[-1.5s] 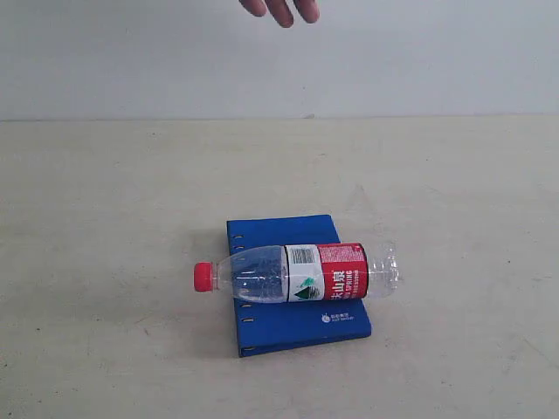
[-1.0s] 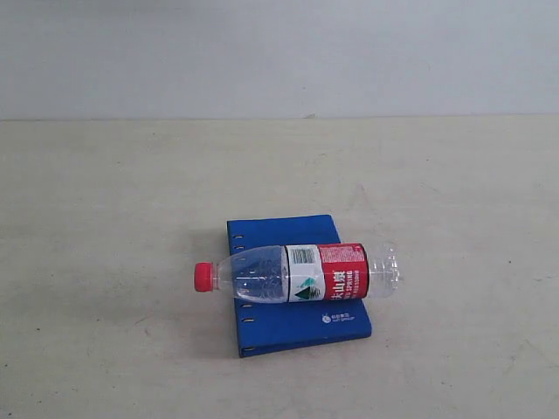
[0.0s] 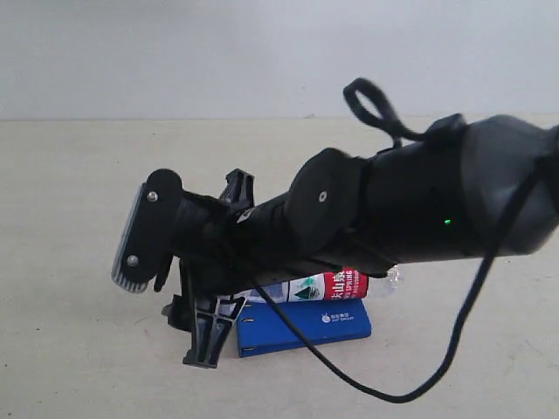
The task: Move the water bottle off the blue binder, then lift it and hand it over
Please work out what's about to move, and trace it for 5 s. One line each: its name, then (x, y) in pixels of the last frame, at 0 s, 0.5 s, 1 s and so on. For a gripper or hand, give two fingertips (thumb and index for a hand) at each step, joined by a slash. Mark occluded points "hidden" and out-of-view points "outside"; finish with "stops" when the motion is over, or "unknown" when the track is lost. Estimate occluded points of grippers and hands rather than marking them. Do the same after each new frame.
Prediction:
clear water bottle with red cap: (299, 273) hidden hidden hidden (500, 204) (473, 140) (476, 158) (479, 176) (481, 189) stops
human hand: outside outside outside (300, 0)/(287, 4) (293, 0)/(280, 5) (318, 0)/(306, 6) (312, 0)/(300, 6) (307, 0)/(295, 5) (298, 0)/(286, 2) (311, 0)/(300, 0) (298, 0)/(286, 1)
robot's right gripper: (173, 307)/(190, 241) (193, 311)/(202, 252) (203, 266)/(211, 237) (334, 126)/(354, 102) (460, 92)/(496, 79) (487, 58)/(523, 56) (478, 99)/(511, 97) (503, 17)/(552, 10) (383, 337)/(405, 291) (390, 338)/(400, 334) (349, 298)/(374, 295)

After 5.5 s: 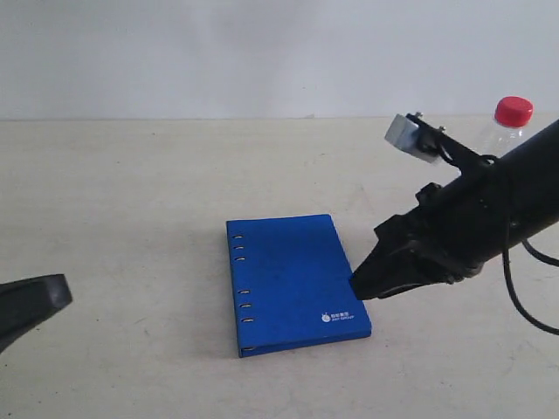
blue binder: (295, 284) (295, 284) (287, 285) (267, 288) (247, 291) (247, 290) (247, 292) (238, 292) (243, 328) (248, 330) (271, 332)
human hand: outside outside (284, 0)/(272, 0) (277, 0)/(264, 0) (270, 0)/(257, 0) outside outside outside outside outside outside
robot's left gripper: (46, 285)/(62, 283) (164, 314)/(174, 302) (181, 327)/(193, 311) (177, 296)/(194, 284) (172, 297)/(192, 288) (172, 296)/(192, 289) (172, 296)/(192, 289) (161, 263)/(186, 261) (172, 273)/(194, 271) (199, 282)/(210, 278) (221, 289)/(231, 285)
robot's right gripper: (354, 289)/(373, 289) (345, 243)/(379, 242) (341, 278)/(375, 282) (326, 279)/(358, 281) (272, 282)/(292, 289) (265, 244)/(286, 254) (265, 242)/(288, 257) (264, 268)/(264, 268) (265, 295)/(265, 295) (269, 297)/(269, 296) (291, 302)/(292, 301)

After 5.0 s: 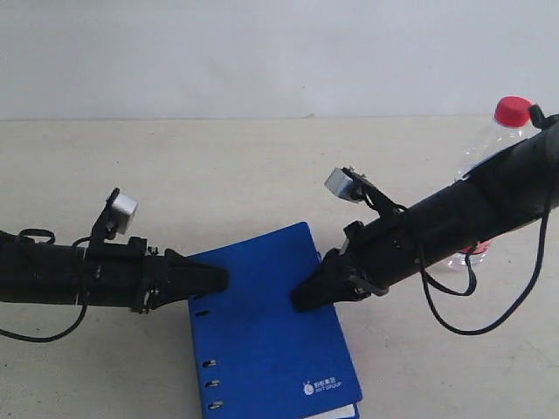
blue binder: (271, 332) (250, 329) (226, 321) (216, 324) (209, 290) (164, 236) (62, 264) (33, 276) (65, 213) (131, 146) (185, 89)
human hand: outside outside outside outside outside outside outside (168, 32)/(143, 76) (152, 82)/(118, 84) (178, 64)/(178, 44) (200, 45)/(228, 11)
robot's left gripper: (221, 289)/(231, 285) (193, 278)/(200, 276) (178, 274)/(184, 272) (199, 284)/(213, 280) (207, 271)/(213, 268) (157, 166)/(160, 173) outside outside outside (27, 116)/(39, 111) outside
robot's right gripper: (291, 302)/(292, 301) (279, 299)/(309, 291) (279, 322)/(305, 320) (269, 327)/(278, 324) (273, 324)/(282, 319) (291, 251)/(294, 249) (368, 202)/(368, 202) outside stops

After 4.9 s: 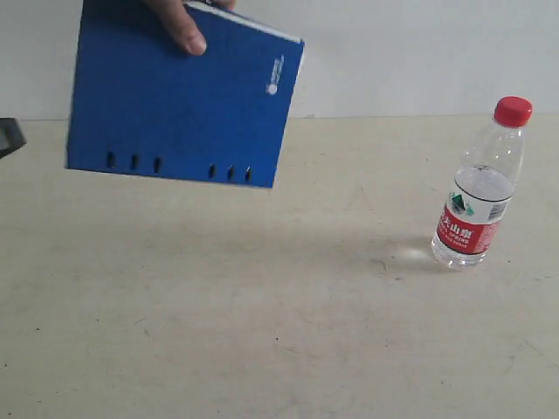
blue binder: (183, 92) (193, 76) (204, 60) (212, 45) (182, 38) (223, 59) (238, 99) (255, 111) (219, 96) (240, 101) (255, 105)
human hand: (198, 49)/(227, 12) (205, 30)/(232, 8) (211, 11)/(237, 3) outside outside (224, 8)/(245, 0) (238, 52)/(256, 13) (257, 69)/(276, 19) (219, 57)/(235, 9) (241, 62)/(258, 14) (258, 64)/(276, 14)
robot's left gripper: outside/(18, 128) outside outside outside outside outside outside outside outside stops

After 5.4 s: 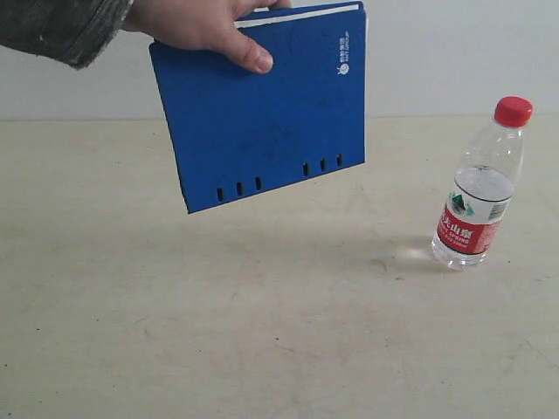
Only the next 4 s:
blue binder: (263, 107) (248, 118) (239, 129) (246, 135) (238, 140) (238, 137) (244, 140) (250, 144) (256, 148)
human hand: (267, 65)/(286, 12) (253, 78)/(274, 25) (244, 90)/(266, 37) (252, 97)/(275, 42) (245, 101)/(267, 48) (244, 99)/(266, 45) (250, 103)/(273, 47) (256, 106)/(287, 49) (261, 108)/(320, 49)

